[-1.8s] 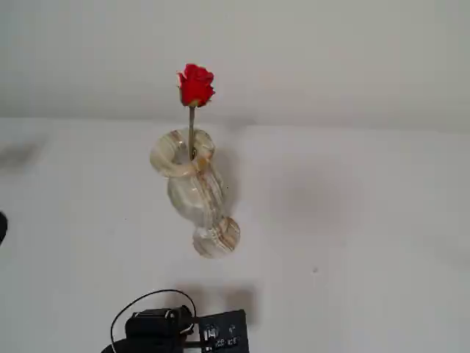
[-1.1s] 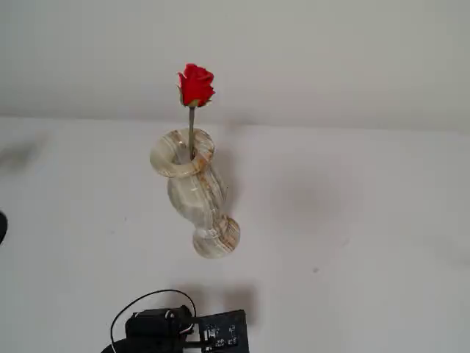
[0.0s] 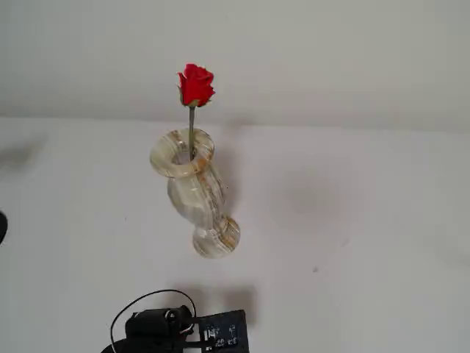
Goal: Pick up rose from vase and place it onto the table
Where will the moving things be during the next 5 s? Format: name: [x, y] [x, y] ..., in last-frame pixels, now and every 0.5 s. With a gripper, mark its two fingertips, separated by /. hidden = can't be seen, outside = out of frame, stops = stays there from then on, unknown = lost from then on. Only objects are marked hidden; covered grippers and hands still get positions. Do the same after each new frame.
red rose with stem: [193, 132] [193, 132] [193, 132] [193, 132] [193, 132] [193, 132] [196, 113] [240, 66] [349, 110] [430, 187] [380, 242]
black robot gripper: [184, 310]/[185, 319] [178, 310]/[184, 324] [166, 293]/[185, 306] [145, 232]/[183, 238] [140, 144]/[188, 147] [175, 110]/[220, 115] [185, 87]/[211, 89] [221, 24]/[243, 24] [341, 56]/[360, 59] [433, 127]/[452, 133] [379, 194]/[393, 198]

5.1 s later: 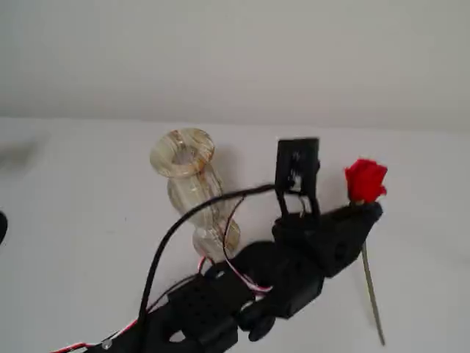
red rose with stem: [366, 252] [333, 257] [311, 268] [301, 285] [300, 297] [296, 287] [309, 275] [313, 273] stops
black robot gripper: [364, 206]/[377, 210] [328, 210]/[339, 213] [308, 222]/[318, 225] [303, 243]/[313, 246] [306, 259]/[319, 263] [294, 251]/[334, 259] [283, 220]/[318, 235] [244, 224]/[260, 249] [213, 274]/[214, 288] [210, 324]/[210, 335] [211, 325]/[211, 335]

